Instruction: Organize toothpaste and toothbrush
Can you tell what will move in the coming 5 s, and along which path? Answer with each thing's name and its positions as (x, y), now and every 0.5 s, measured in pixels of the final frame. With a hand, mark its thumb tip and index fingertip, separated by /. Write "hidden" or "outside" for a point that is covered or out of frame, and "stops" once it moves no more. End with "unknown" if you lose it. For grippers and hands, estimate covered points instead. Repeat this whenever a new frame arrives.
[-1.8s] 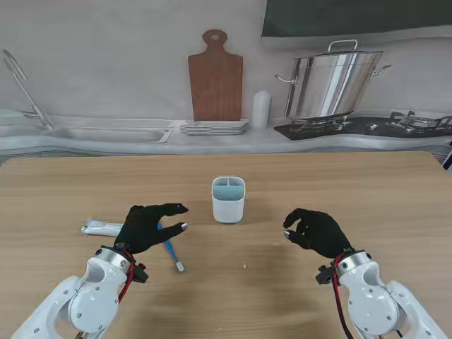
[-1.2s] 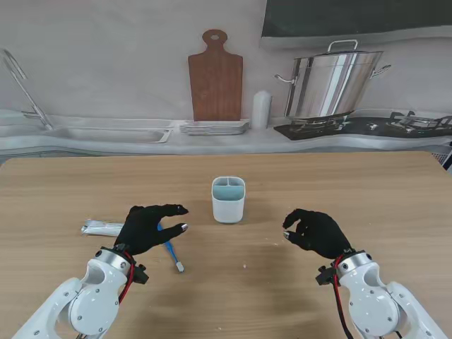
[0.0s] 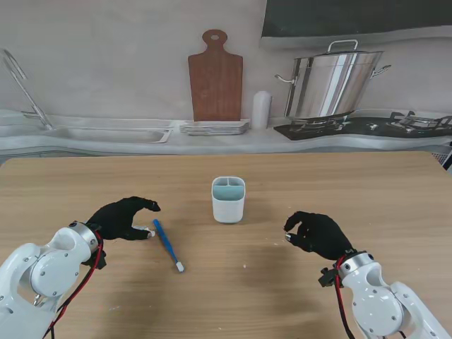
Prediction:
white toothpaste tube: (117, 230) (117, 230) (117, 230) (117, 228) (115, 231) (117, 232) (123, 225) (157, 197) (192, 171) (212, 160) (219, 162)
left hand: (153, 234)/(159, 210) (133, 243)/(147, 219) (132, 244)/(146, 223) (130, 243)/(143, 226) (128, 242)/(139, 228) (130, 237)/(137, 222) (136, 222)/(139, 201) (165, 194)/(165, 172) (199, 167)/(196, 143) (218, 153)/(213, 131) (224, 154)/(217, 133)

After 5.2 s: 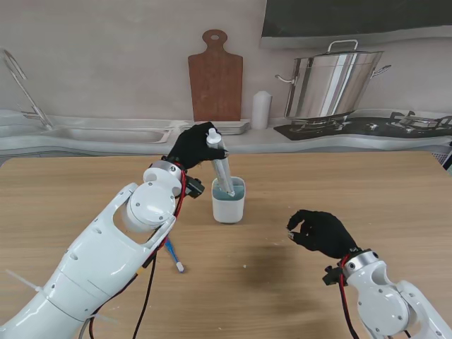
white toothpaste tube: (221, 163) (221, 172) (221, 179) (220, 186) (221, 189) (220, 190) (218, 185) (218, 189) stops
left hand: (227, 154)/(218, 133) (227, 161)/(219, 142) (227, 170)/(218, 152) (227, 179)/(218, 162) (228, 182)/(218, 166) (227, 183)/(218, 168) (225, 181)/(222, 167) (224, 183)/(221, 171) (216, 183)/(215, 165) (186, 194)/(189, 170) (168, 221)/(178, 201)

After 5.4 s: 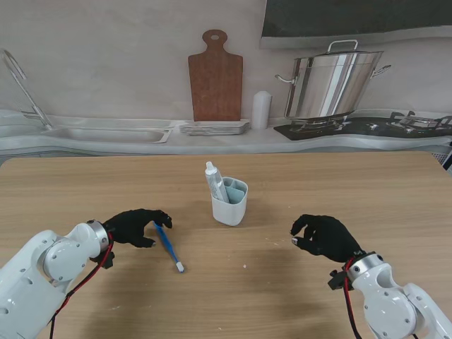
left hand: (154, 244)/(170, 226) (153, 243)/(168, 230) (147, 247)/(156, 235) (148, 248)/(154, 237) (148, 249)/(153, 240) (148, 250)/(155, 241) (151, 251)/(157, 241) (154, 253)/(158, 244) stops

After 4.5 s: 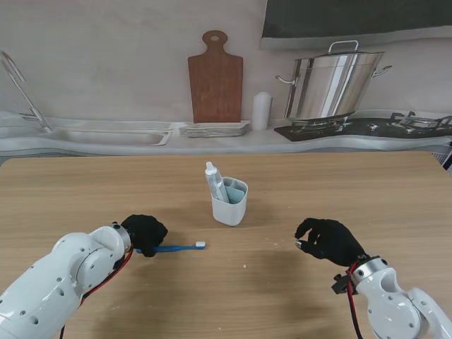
blue toothbrush: (170, 248) (170, 246) (170, 246) (170, 244) (165, 243) (171, 229) (180, 212) (186, 203) (197, 207) (206, 212) (210, 215)
left hand: (153, 255)/(157, 244) (154, 256)/(158, 244) (155, 256)/(158, 244) (154, 254)/(157, 242) (148, 254)/(151, 242) (153, 242)/(154, 231) (163, 230)/(164, 219) (171, 222)/(172, 212) (181, 226)/(184, 215) (189, 232)/(192, 221) (193, 235)/(195, 223)
right hand: (297, 243)/(297, 237) (297, 244)/(297, 237) (297, 244)/(297, 238) (297, 244)/(297, 238) (297, 244)/(297, 238) (293, 246)/(292, 236) (276, 251)/(271, 225) (255, 242)/(251, 206) (231, 230)/(229, 193) (216, 225)/(217, 189) (209, 226)/(210, 195)

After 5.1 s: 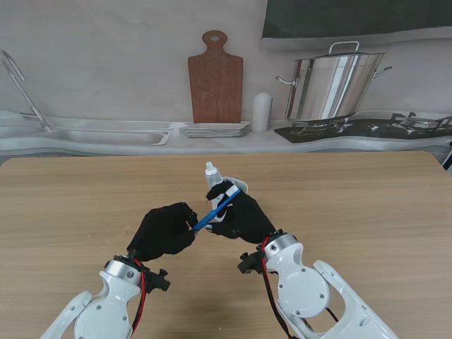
blue toothbrush: (210, 215) (212, 217) (213, 217) (214, 218) (215, 220) (216, 224) (224, 217) (237, 202) (252, 178) (255, 163) (255, 160)
left hand: (194, 235)/(196, 224) (195, 236)/(197, 225) (196, 237)/(198, 225) (197, 237)/(199, 225) (197, 237)/(200, 226) (200, 236)/(202, 224) (203, 234)/(204, 213) (206, 233)/(204, 197) (207, 231)/(206, 184) (208, 230)/(208, 181) (209, 228)/(210, 180)
right hand: (207, 227)/(208, 198) (204, 230)/(204, 205) (204, 227)/(202, 213) (204, 228)/(202, 218) (205, 230)/(204, 222) (207, 231)/(206, 223) (217, 224)/(215, 216) (231, 210)/(229, 202) (247, 187)/(244, 178) (252, 172)/(249, 164) (252, 169)/(249, 162)

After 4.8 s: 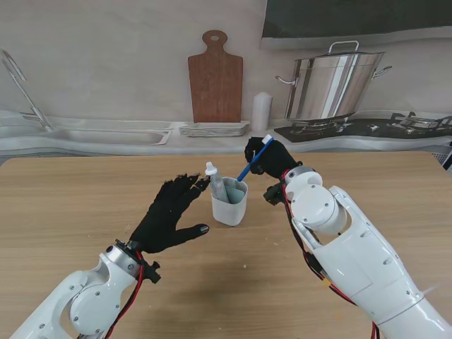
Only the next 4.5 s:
blue toothbrush: (255, 159) (255, 163) (255, 168) (251, 175) (241, 183) (237, 184) stops
left hand: (208, 228)/(210, 180) (209, 229)/(211, 181) (210, 229)/(211, 182) (210, 231)/(211, 183) (209, 232)/(211, 184) (208, 232)/(210, 184) (204, 228)/(200, 182) (199, 224)/(190, 182) (197, 222)/(188, 185) (199, 222)/(191, 192)
right hand: (251, 168)/(249, 160) (252, 172)/(250, 164) (252, 176)/(250, 168) (249, 181)/(247, 173) (245, 181)/(244, 174) (240, 181)/(244, 168) (246, 180)/(247, 156) (256, 190)/(255, 158) (266, 208)/(264, 177) (274, 220)/(270, 197)

